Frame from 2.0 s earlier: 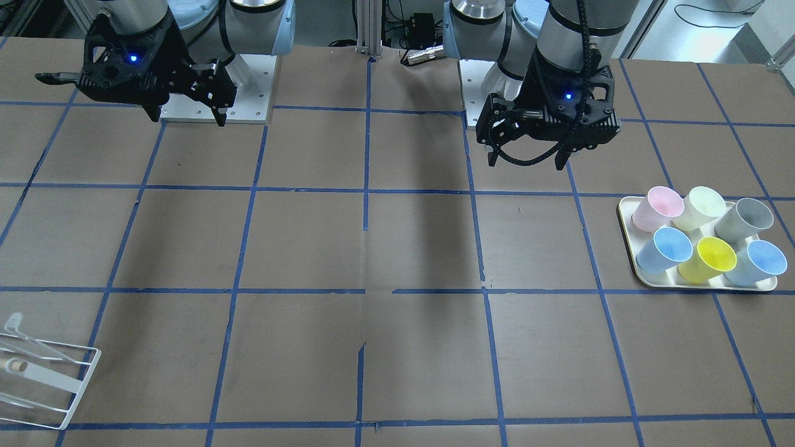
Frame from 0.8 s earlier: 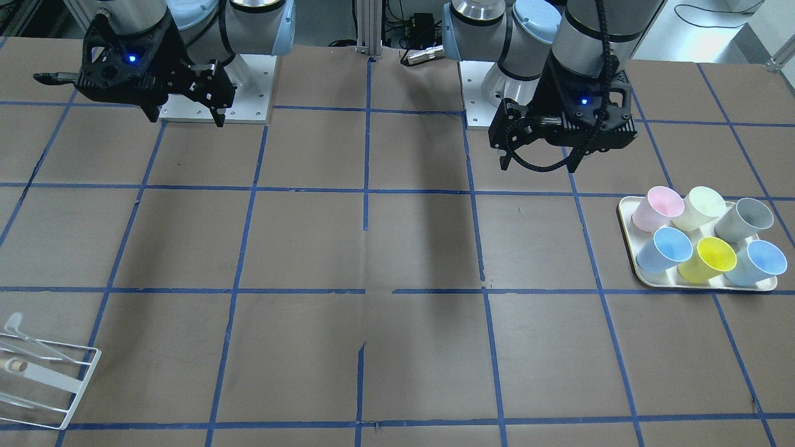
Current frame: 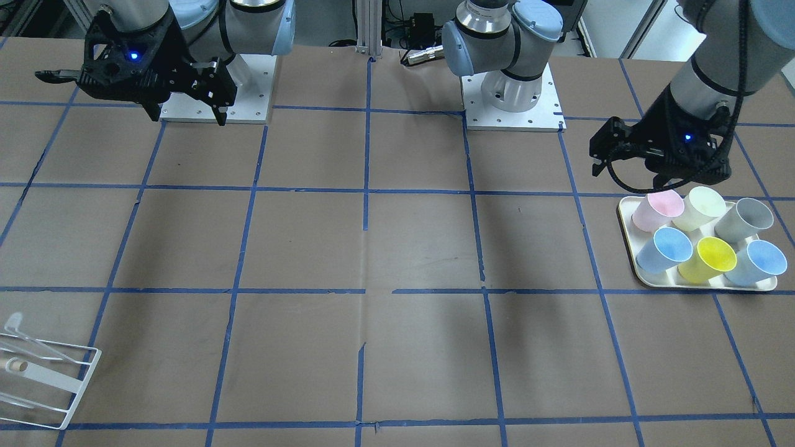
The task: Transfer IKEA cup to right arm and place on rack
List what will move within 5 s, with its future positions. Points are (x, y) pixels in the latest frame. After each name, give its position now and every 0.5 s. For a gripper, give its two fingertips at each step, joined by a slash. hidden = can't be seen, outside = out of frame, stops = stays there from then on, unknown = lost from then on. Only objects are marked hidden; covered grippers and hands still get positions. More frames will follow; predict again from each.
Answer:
white plastic cup: (699, 207) (699, 207) (699, 207) (699, 207) (699, 207) (699, 207) (699, 207) (699, 207) (696, 194) (691, 176) (669, 160)
robot's left gripper: (651, 186)/(596, 173) (691, 193)/(642, 175) (720, 205)/(677, 182) (728, 223)/(696, 195) (739, 228)/(711, 198) (730, 226)/(703, 197) (720, 229)/(696, 202) (711, 223)/(704, 215) (721, 218)/(720, 217) (736, 202)/(735, 201) (691, 173)/(690, 172)
robot's right gripper: (222, 122)/(162, 118) (223, 124)/(164, 120) (246, 122)/(190, 123) (254, 124)/(198, 127) (304, 108)/(255, 126) (339, 91)/(298, 120) (358, 97)/(326, 131) (334, 112)/(315, 147) (337, 110)/(326, 147) (338, 114)/(335, 148) (334, 117)/(338, 150)

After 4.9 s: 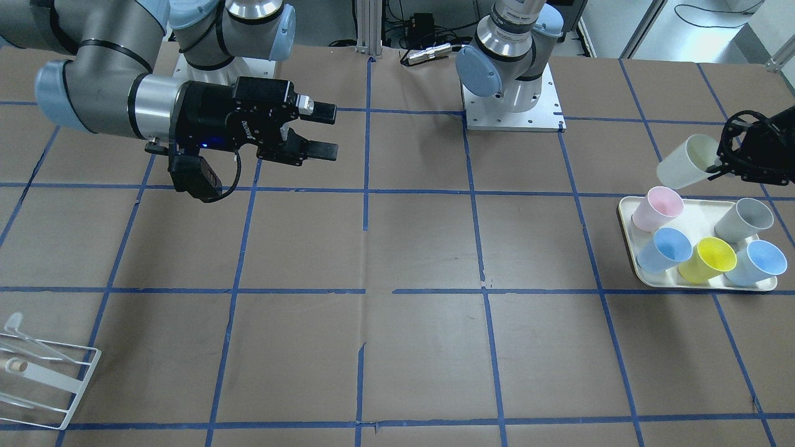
white plastic cup: (687, 161) (599, 153) (521, 145) (466, 135) (410, 125) (380, 120) (371, 119) stops
robot's left gripper: (706, 177)/(705, 176) (614, 167)/(613, 166) (528, 163)/(527, 162) (462, 154)/(462, 153) (405, 142)/(405, 140) (390, 141)/(390, 140) (383, 140)/(383, 139) stops
robot's right gripper: (335, 116)/(337, 150) (332, 124)/(338, 155) (332, 139)/(339, 166) (335, 142)/(342, 167) (343, 131)/(351, 157) (341, 121)/(353, 148) (346, 119)/(357, 144) (349, 120)/(358, 143) (348, 124)/(358, 145) (351, 111)/(361, 132) (354, 108)/(362, 127)

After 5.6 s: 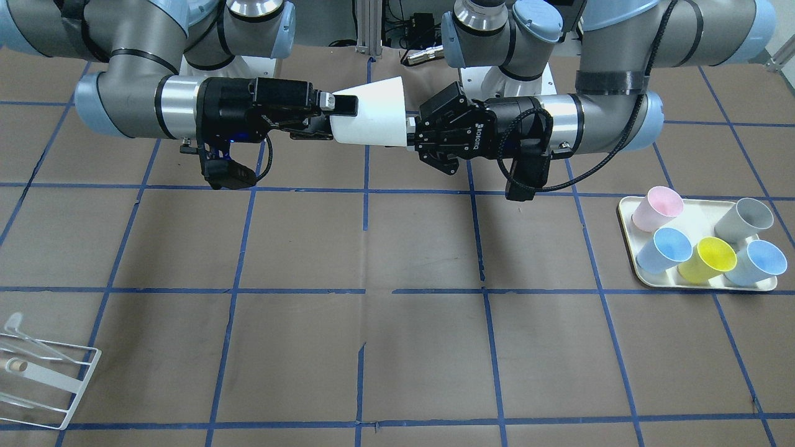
white plastic cup: (370, 113) (366, 110) (361, 109) (322, 138) (268, 174) (199, 195) (112, 225) (59, 255) (41, 279) (22, 303) (20, 315)
robot's left gripper: (382, 135)/(382, 133) (390, 152)/(389, 109) (424, 145)/(417, 96) (462, 129)/(437, 88) (484, 145)/(436, 124) (531, 160)/(472, 150) (567, 165)/(506, 163) (568, 160)/(508, 161) (563, 151)/(503, 153) stops
robot's right gripper: (357, 107)/(364, 123) (355, 107)/(362, 123) (346, 102)/(355, 119) (305, 126)/(318, 140) (269, 172)/(263, 178) (206, 193)/(183, 191) (127, 207)/(86, 207) (68, 254)/(22, 258) (47, 281)/outside (28, 292)/outside (30, 302)/outside

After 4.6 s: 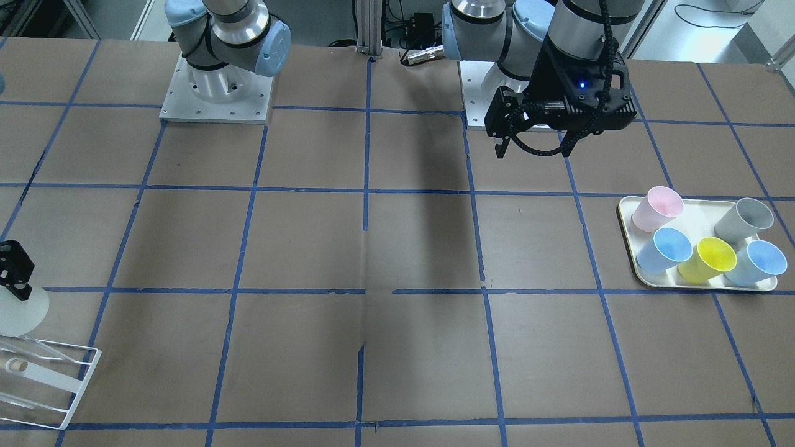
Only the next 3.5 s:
white plastic cup: (17, 309) (21, 317) (25, 324) (29, 328) stops
robot's right gripper: (28, 294)/outside (32, 305)/outside (41, 313)/outside (49, 318)/(6, 323) (50, 311)/outside (60, 246)/outside (134, 192)/(72, 189) (218, 163)/(158, 159)

